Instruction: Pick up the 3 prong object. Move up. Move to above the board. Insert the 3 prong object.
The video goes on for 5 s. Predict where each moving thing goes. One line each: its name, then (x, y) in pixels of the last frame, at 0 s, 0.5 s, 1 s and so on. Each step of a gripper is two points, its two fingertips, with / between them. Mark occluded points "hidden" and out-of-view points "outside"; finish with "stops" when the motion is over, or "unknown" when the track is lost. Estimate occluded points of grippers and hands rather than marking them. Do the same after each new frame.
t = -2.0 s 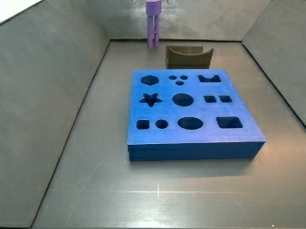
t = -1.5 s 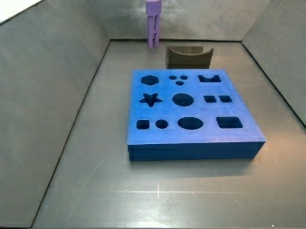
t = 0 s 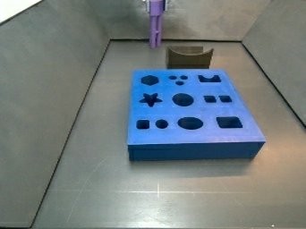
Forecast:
purple three-prong peg: (156, 23) (157, 23) (158, 24) (159, 15) (167, 7) (170, 2) (166, 3) (161, 3) (157, 3) (153, 5) (149, 7)
gripper: (165, 11)/(151, 12) (165, 12)/(154, 13) (166, 12)/(155, 13) outside/(155, 0) outside outside outside outside outside outside outside

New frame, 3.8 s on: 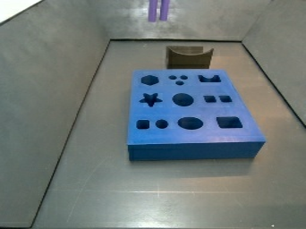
purple three-prong peg: (159, 3) (155, 4) (150, 6) (154, 8) (159, 8) (163, 7) (177, 9) (186, 12) (186, 19) (181, 26) (177, 33)
gripper: outside outside outside outside outside outside outside outside outside (189, 12)/(176, 16) (187, 15)/(175, 19)

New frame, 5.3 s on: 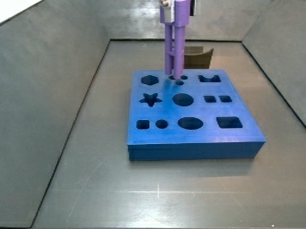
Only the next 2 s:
purple three-prong peg: (175, 36) (178, 41) (178, 42) (178, 49) (178, 56)
gripper: (188, 17)/(175, 21) (191, 22)/(178, 26) (191, 23)/(178, 27) (195, 32)/(182, 36) (191, 39)/(178, 44)

